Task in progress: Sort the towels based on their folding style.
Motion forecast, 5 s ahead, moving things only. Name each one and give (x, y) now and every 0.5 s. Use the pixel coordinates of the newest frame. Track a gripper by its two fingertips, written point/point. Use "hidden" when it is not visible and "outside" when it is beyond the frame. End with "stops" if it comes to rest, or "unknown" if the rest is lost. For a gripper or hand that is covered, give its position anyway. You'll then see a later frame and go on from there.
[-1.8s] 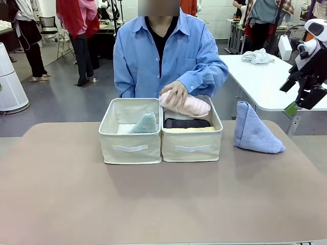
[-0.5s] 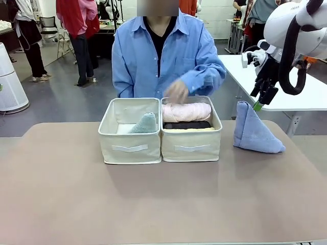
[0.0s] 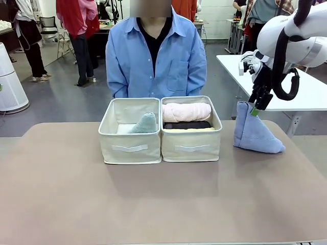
blue triangle-folded towel: (255, 131) (255, 131) (255, 131) (255, 131) (255, 131) (255, 130) (256, 118) (259, 95) (261, 84) (220, 73) (172, 81)
robot's right gripper: (251, 103)/(252, 115) (250, 103)/(251, 115) (249, 106)/(251, 117) (247, 114)/(248, 121) (245, 117)/(246, 119) (245, 116)/(245, 118) (247, 110)/(248, 112) (253, 68)/(253, 70) (253, 67)/(254, 69) (215, 58)/(216, 62) (162, 66)/(163, 69)

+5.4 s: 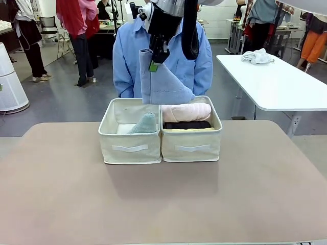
blue triangle-folded towel: (162, 82) (163, 83) (141, 93) (128, 101) (127, 106) (128, 114) (128, 121) (128, 124) stops
robot's right gripper: (151, 68)/(152, 71) (151, 68)/(152, 71) (132, 66)/(132, 70) (113, 87)/(113, 90) (116, 90)/(117, 93) (119, 100)/(119, 103) (119, 106)/(119, 109) (117, 113)/(118, 115) (116, 117)/(116, 120) (115, 115)/(116, 121) (115, 110)/(117, 122)

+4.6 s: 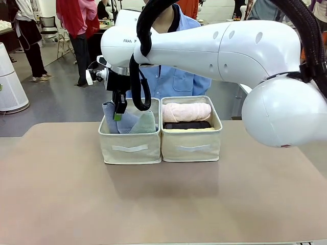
robot's right gripper: (115, 114)/(117, 121) (115, 110)/(118, 122) (115, 106)/(118, 118) (116, 100)/(119, 112) (115, 92)/(118, 105) (121, 93)/(124, 106) (180, 102)/(180, 115) (221, 103)/(219, 119) (220, 104)/(217, 120) (236, 86)/(242, 101) (292, 76)/(305, 92)

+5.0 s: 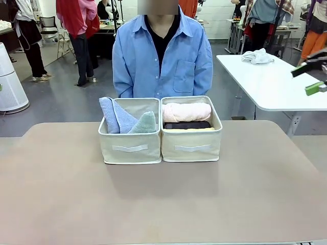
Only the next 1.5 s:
robot's right gripper: (292, 76)/(305, 92) outside stops

